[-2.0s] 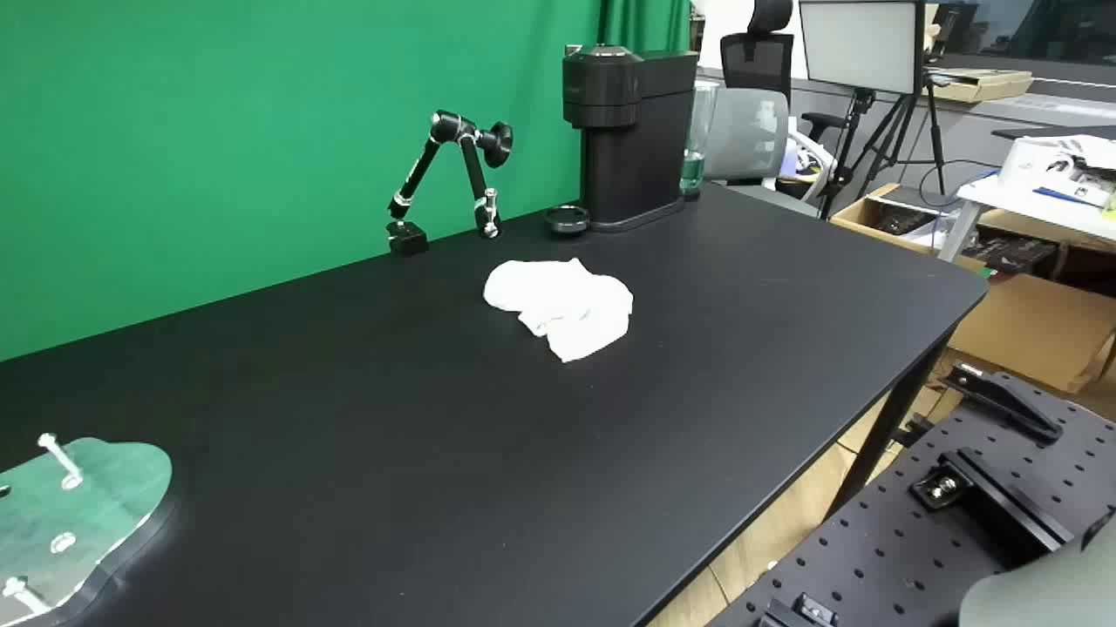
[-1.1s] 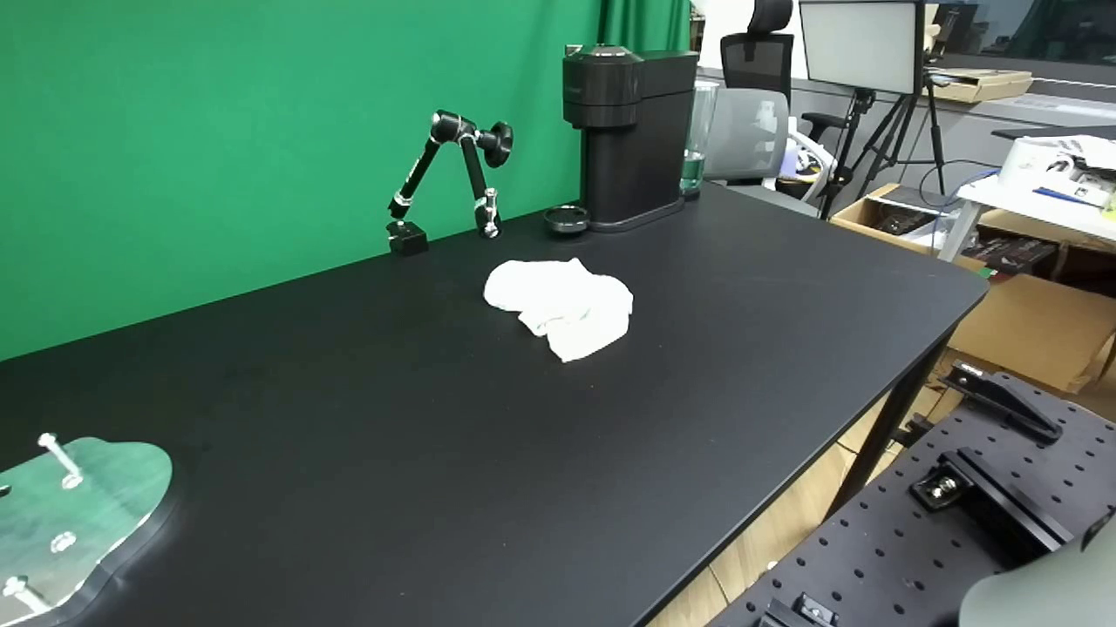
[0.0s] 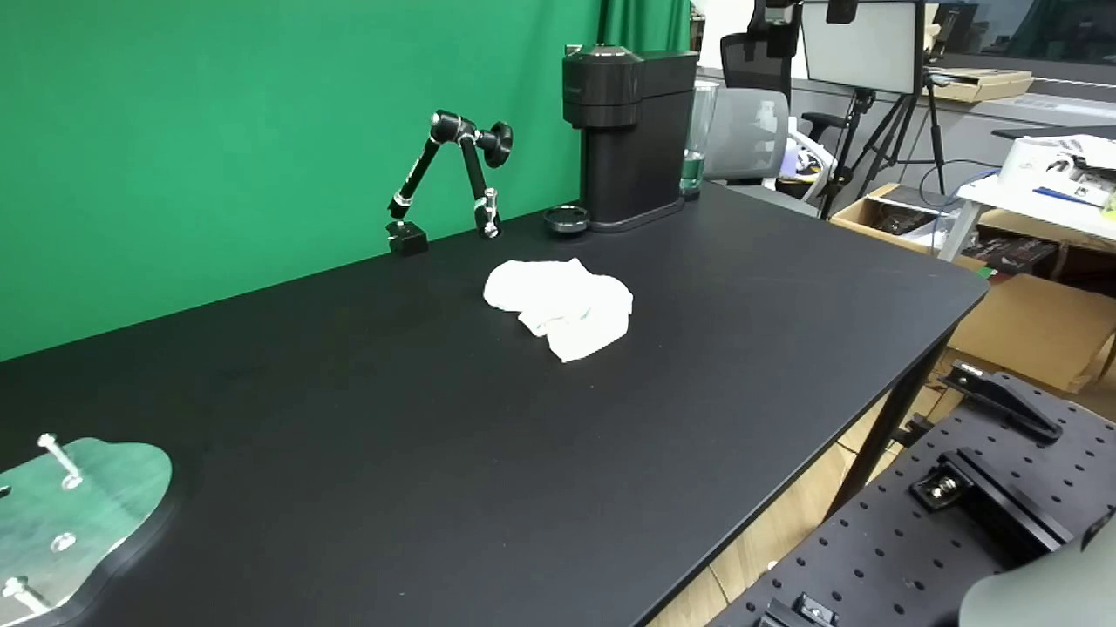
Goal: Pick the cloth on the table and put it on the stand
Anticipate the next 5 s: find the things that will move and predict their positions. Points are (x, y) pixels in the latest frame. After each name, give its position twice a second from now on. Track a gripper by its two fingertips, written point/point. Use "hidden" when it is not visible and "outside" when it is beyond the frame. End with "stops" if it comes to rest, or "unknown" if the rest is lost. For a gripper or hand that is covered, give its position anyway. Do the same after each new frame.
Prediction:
gripper: (835, 18)/(782, 52) (829, 19)/(777, 52) (758, 105)/(704, 119) (654, 171)/(608, 176) (614, 200)/(571, 203) (608, 208)/(566, 210) (608, 209)/(566, 212) (599, 233)/(564, 251) (572, 263)/(537, 283) (552, 269)/(533, 279) (529, 247)/(528, 247)

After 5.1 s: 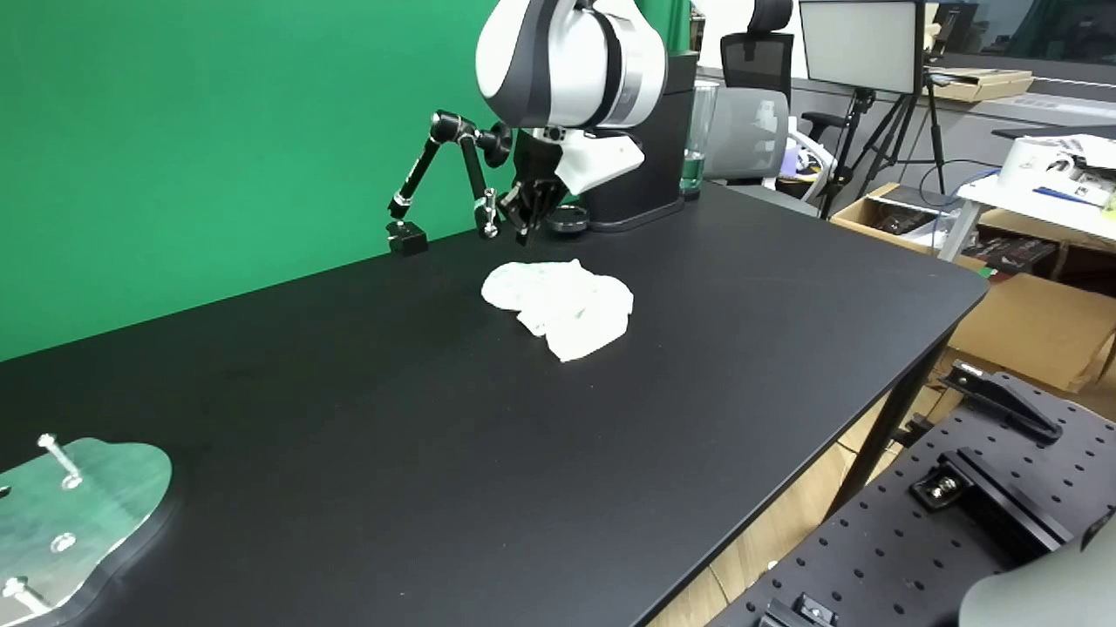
white cloth: (563, 305) (563, 305) (563, 305) (563, 305) (563, 306) (558, 288) (552, 267) (511, 242) (493, 195) (480, 186) (487, 215)
gripper: (526, 241)/(525, 241) (513, 213)/(512, 213) (557, 237)/(539, 244) (591, 257)/(555, 272) (586, 279)/(560, 292) (565, 276)/(560, 278) (542, 221)/(541, 222) (490, 180)/(489, 181) (441, 145)/(439, 146) (430, 143)/(429, 143) (458, 192)/(457, 192)

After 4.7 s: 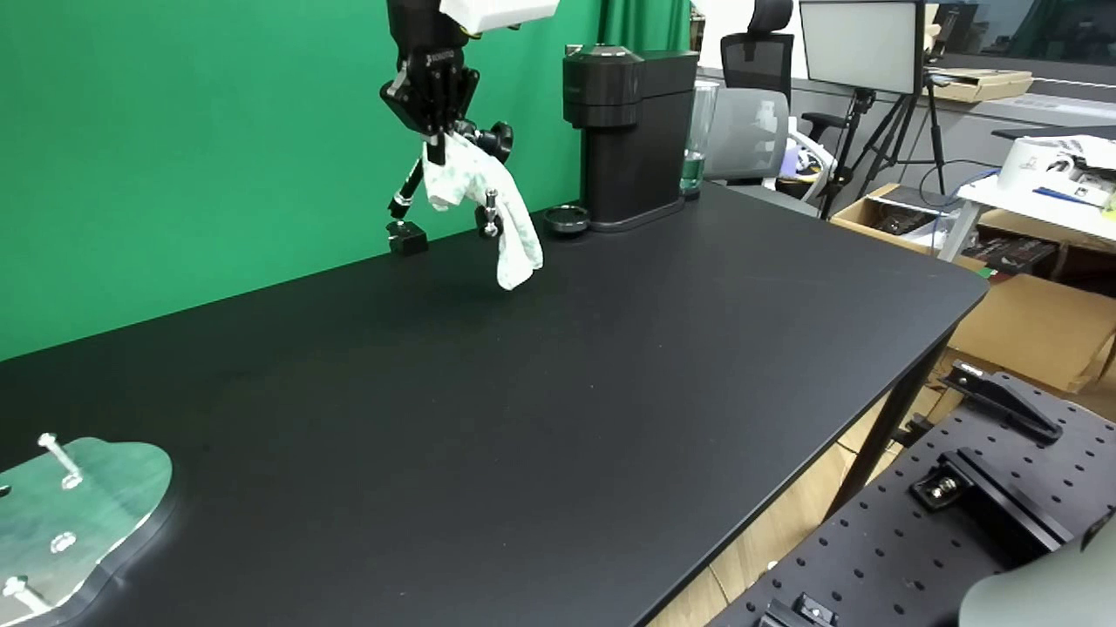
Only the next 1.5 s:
white cloth: (486, 199) (488, 230) (490, 226) (480, 223)
gripper: (440, 159)/(439, 160) (463, 214)/(462, 214) (452, 234)/(451, 234) (436, 232)/(418, 242)

